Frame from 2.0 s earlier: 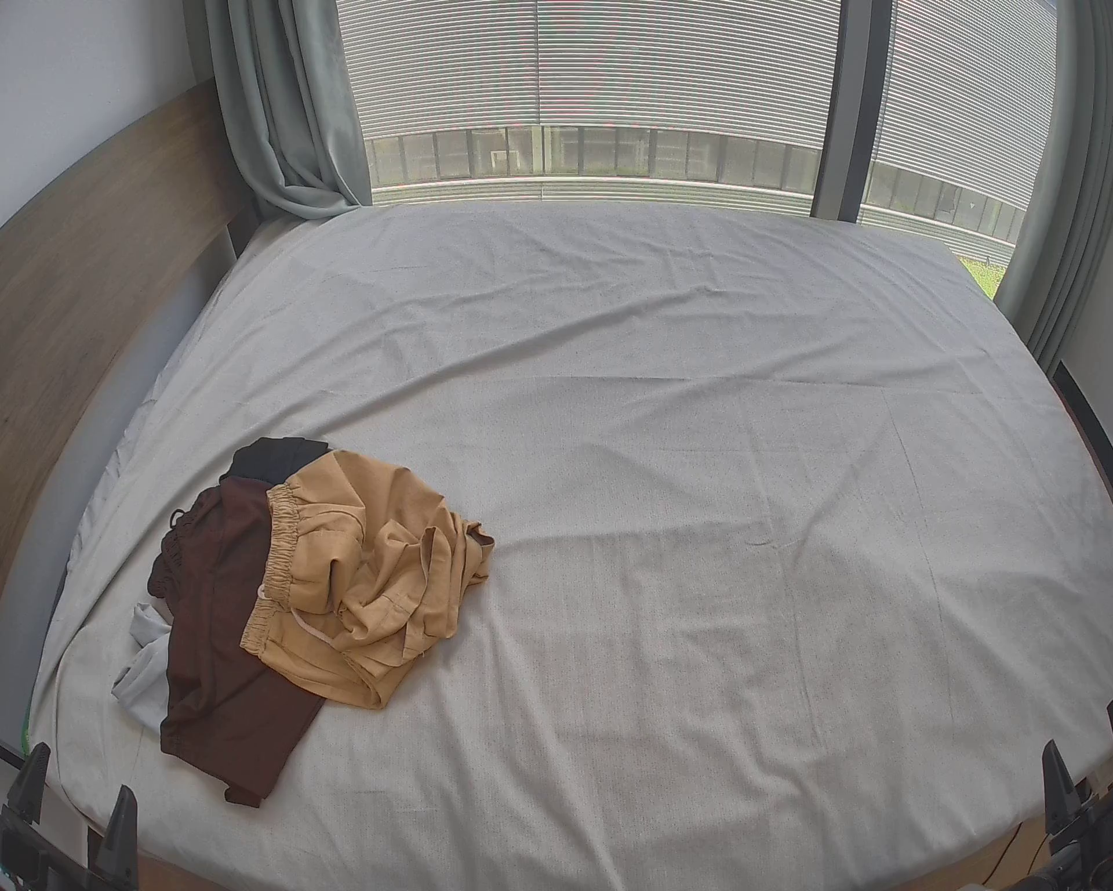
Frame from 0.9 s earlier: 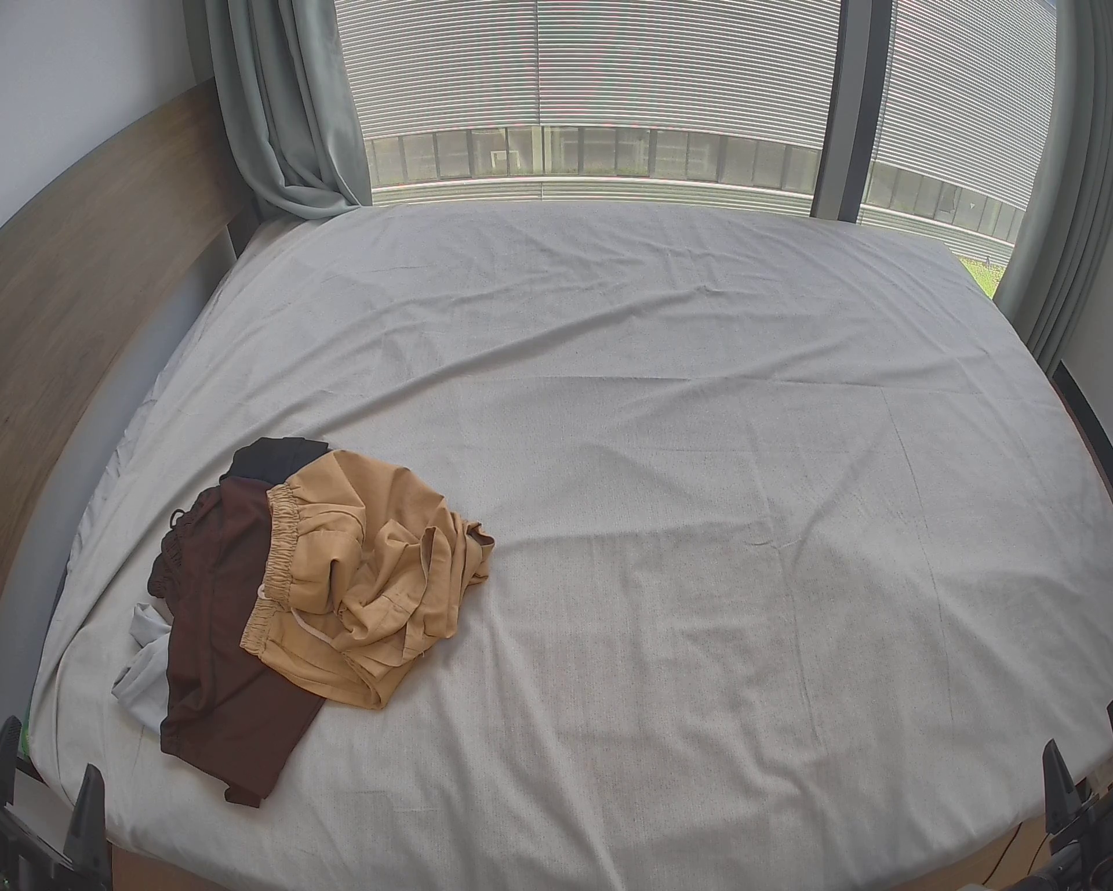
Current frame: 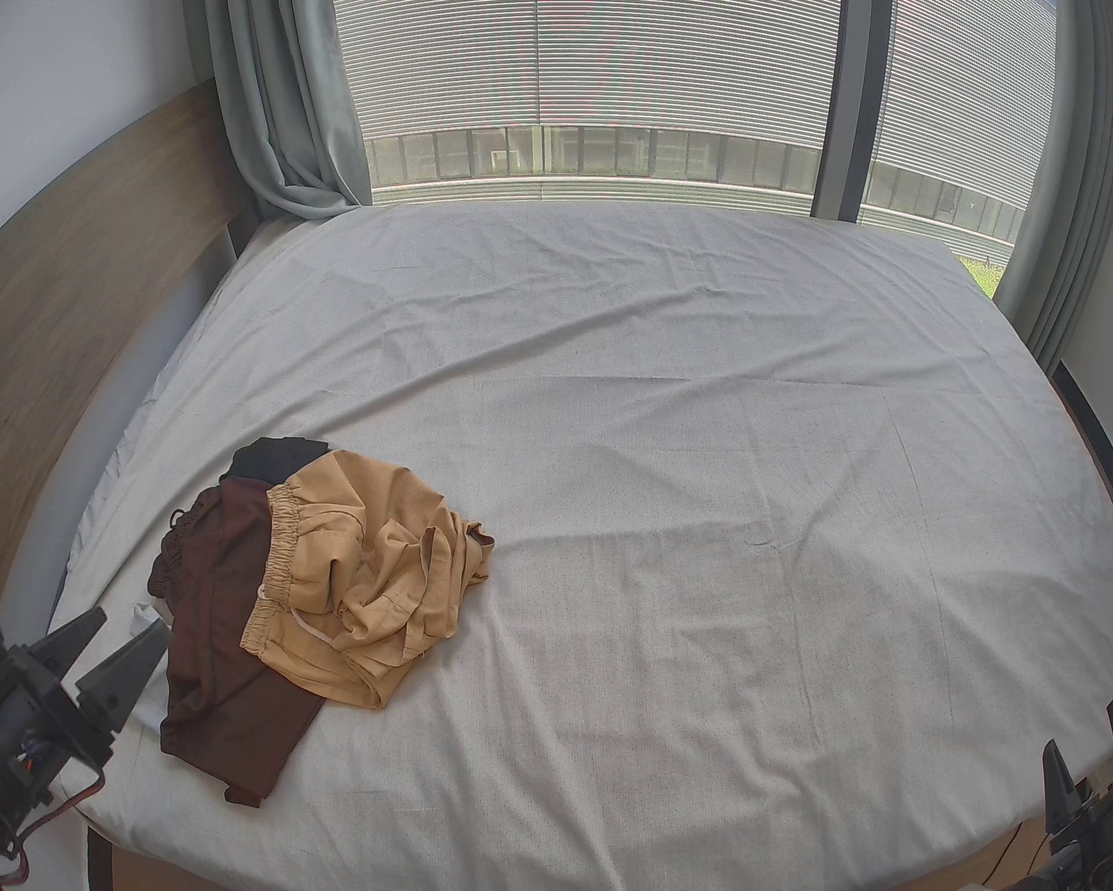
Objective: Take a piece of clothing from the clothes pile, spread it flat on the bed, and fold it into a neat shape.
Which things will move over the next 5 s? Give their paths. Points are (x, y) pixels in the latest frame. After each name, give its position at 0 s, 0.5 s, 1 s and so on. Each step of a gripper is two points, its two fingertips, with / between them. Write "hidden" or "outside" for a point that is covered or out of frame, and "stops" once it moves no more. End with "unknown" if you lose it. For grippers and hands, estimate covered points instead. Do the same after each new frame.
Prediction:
robot's left gripper: (109, 606)/(170, 619) (189, 573)/(255, 565) (228, 519)/(289, 505) (252, 508)/(304, 496) (251, 508)/(291, 488) (252, 523)/(290, 502) (275, 534)/(312, 512) (299, 538)/(336, 515) (302, 537)/(333, 515) (318, 525)/(320, 524) (328, 487)/(330, 485)

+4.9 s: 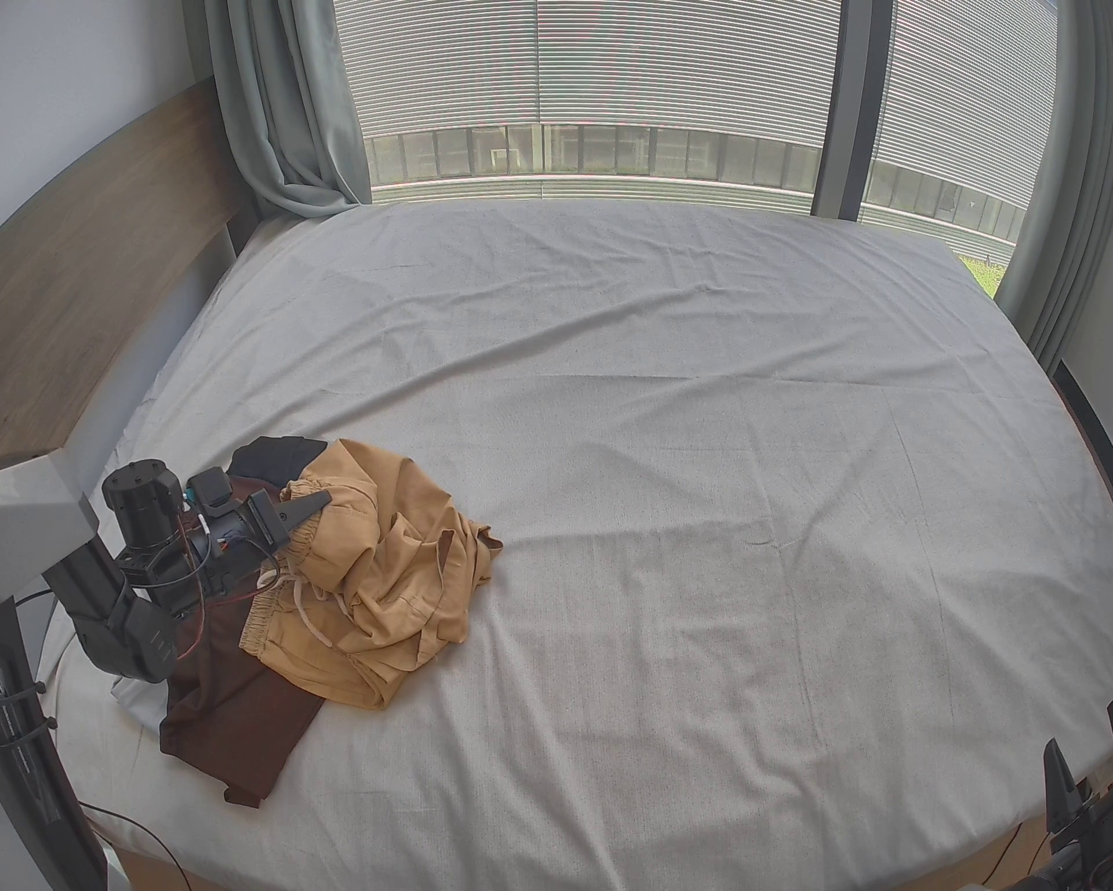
tan drawstring shorts: (369, 573) (375, 570) (383, 569) (403, 568) (430, 561) (494, 553) (563, 547) (624, 557) (687, 583) (777, 559) (664, 576)
robot's left gripper: (325, 494)/(326, 492) (341, 465)/(343, 462) (364, 431)/(366, 428) (408, 413)/(409, 409) (432, 362)/(433, 357) (505, 341)/(506, 335) (583, 308)/(584, 301) (694, 300)/(696, 292) (817, 340)/(820, 332) (851, 225)/(851, 215) (647, 373)/(648, 366)

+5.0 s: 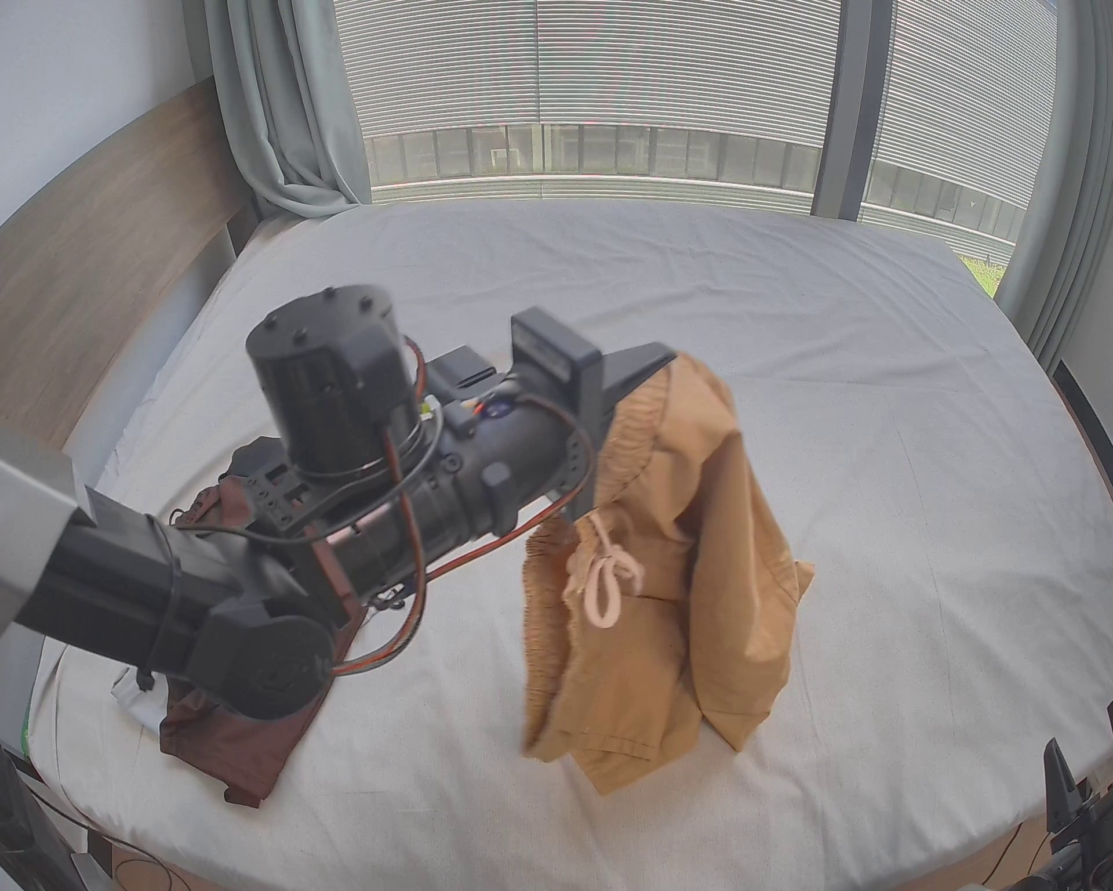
tan drawstring shorts: (664, 576) (639, 598) (613, 619) (588, 640) stops
robot's left gripper: (647, 373)/(648, 366) (501, 446)/(502, 441) (438, 497)/(439, 493) (402, 564)/(405, 562) (396, 569)/(399, 567) (398, 571)/(401, 569) (399, 572)/(402, 570) (397, 571)/(400, 569) (393, 565)/(396, 564) stops
robot's right gripper: (1056, 736)/outside (1056, 736)/outside (1056, 736)/(1112, 701) (1056, 736)/(1112, 701) (1055, 736)/(1112, 701) (1103, 689)/outside (1058, 677)/(1084, 640) (968, 623)/(1002, 597) (867, 599)/(916, 580) (820, 620)/(873, 604) (788, 597)/(838, 591)

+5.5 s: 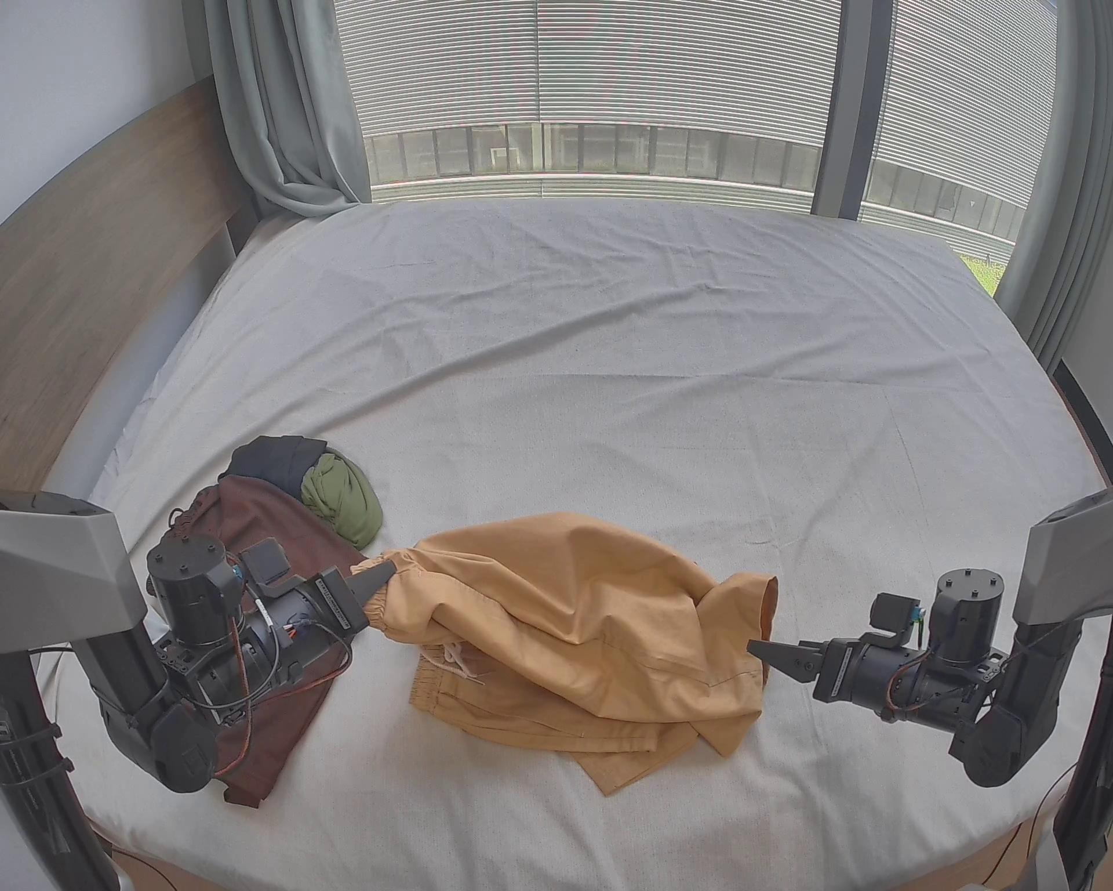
robot's left gripper: (388, 566)/(391, 565) (388, 565)/(391, 563) (387, 562)/(390, 560) (387, 562)/(390, 560) (387, 563)/(390, 562) (388, 564)/(391, 562) (389, 563)/(391, 562) (390, 564)/(393, 562) (391, 563)/(394, 562) (393, 529)/(396, 527) (377, 489)/(380, 487)
robot's right gripper: (751, 641)/(801, 642) (718, 662)/(768, 667) (713, 664)/(762, 671) (701, 677)/(748, 682) (706, 674)/(747, 674) (702, 685)/(743, 683) (692, 684)/(734, 682) (707, 691)/(718, 690) (717, 699)/(719, 699) (739, 655)/(741, 655) (761, 627)/(763, 627)

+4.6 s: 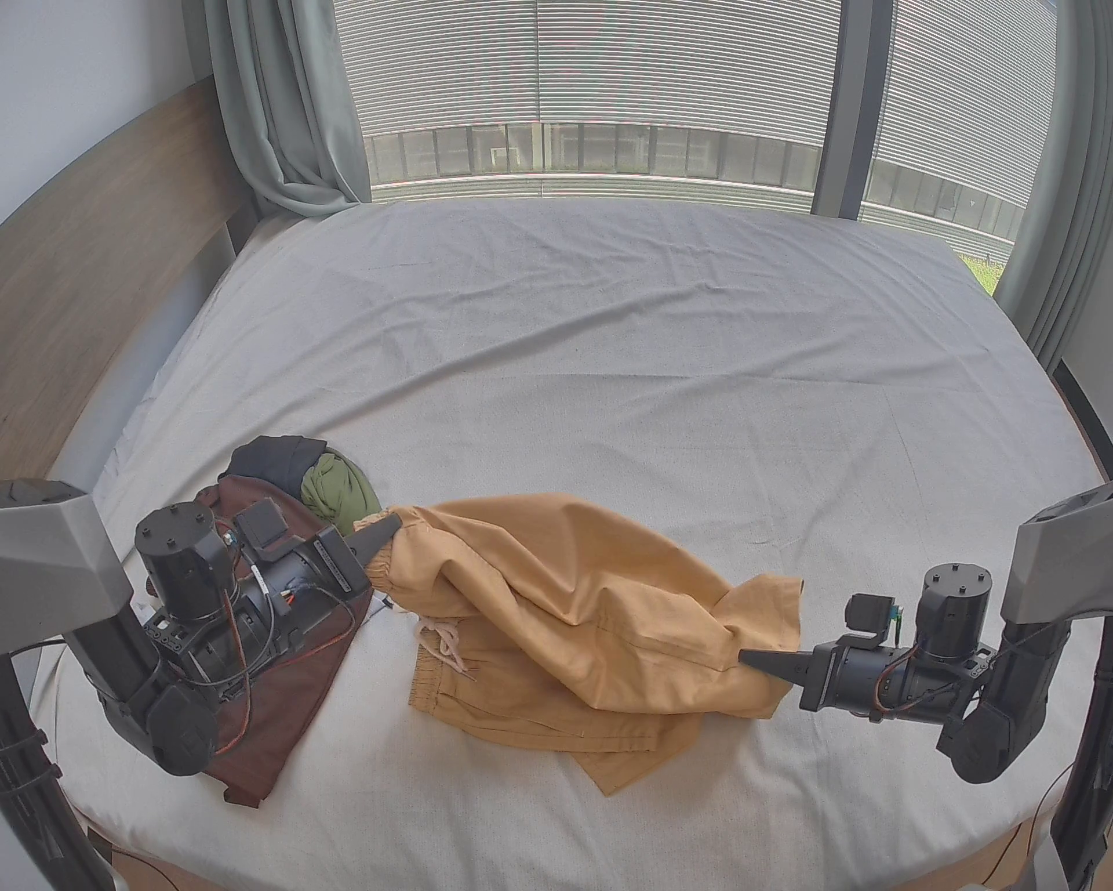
tan drawstring shorts: (581, 630) (572, 621) (568, 615) (568, 607) (574, 598) (580, 588) (584, 580) (589, 573) (588, 570) stops
robot's left gripper: (391, 514)/(394, 513) (377, 487)/(380, 485) (373, 476)/(375, 474) (356, 463)/(358, 461) (347, 461)/(350, 459) (347, 461)/(350, 459) (348, 460)/(350, 458) (348, 462)/(350, 460) (345, 468)/(348, 467) (336, 455)/(339, 454) (350, 444)/(353, 442)
robot's right gripper: (745, 647)/(747, 646) (766, 622)/(768, 621) (782, 591)/(783, 591) (789, 568)/(791, 568) (813, 521)/(815, 522) (833, 494)/(835, 494) (854, 463)/(856, 464) (867, 448)/(868, 449) (866, 447)/(866, 449) (851, 422)/(852, 424) (837, 423)/(838, 425)

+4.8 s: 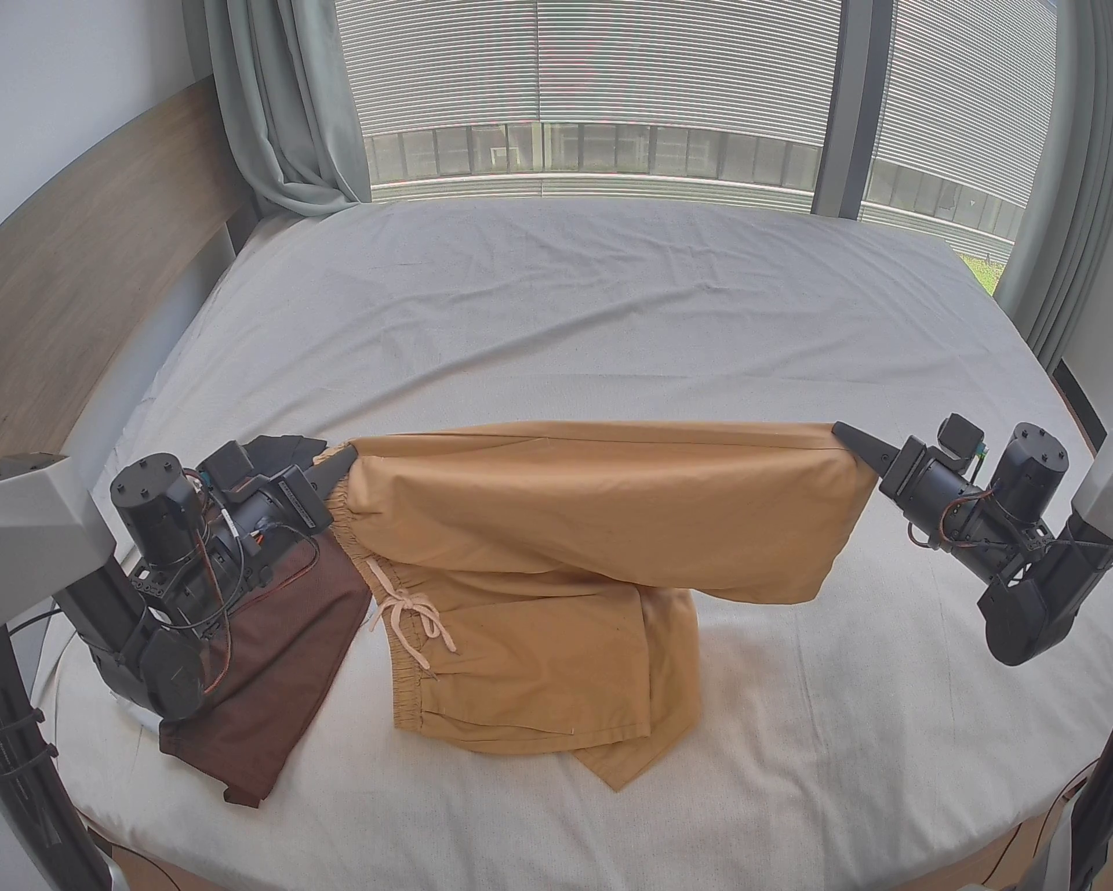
tan drawstring shorts: (581, 567) (580, 567) (579, 566) (580, 564) (581, 561) (581, 560) (581, 559) (571, 576) (564, 590) stops
robot's left gripper: (344, 450)/(347, 449) (363, 435)/(366, 434) (375, 424)/(378, 422) (379, 416)/(382, 415) (385, 411)/(388, 409) (388, 412)/(391, 410) (390, 414)/(393, 412) (380, 421)/(410, 403) (374, 451)/(422, 421) (353, 509)/(403, 481) (331, 520)/(381, 496)
robot's right gripper: (842, 423)/(843, 424) (829, 423)/(830, 424) (815, 415)/(817, 417) (809, 413)/(810, 415) (796, 401)/(797, 402) (788, 397)/(790, 398) (786, 395)/(787, 397) (772, 371)/(795, 390) (770, 415)/(801, 440) (750, 514)/(789, 523) (727, 608)/(768, 609)

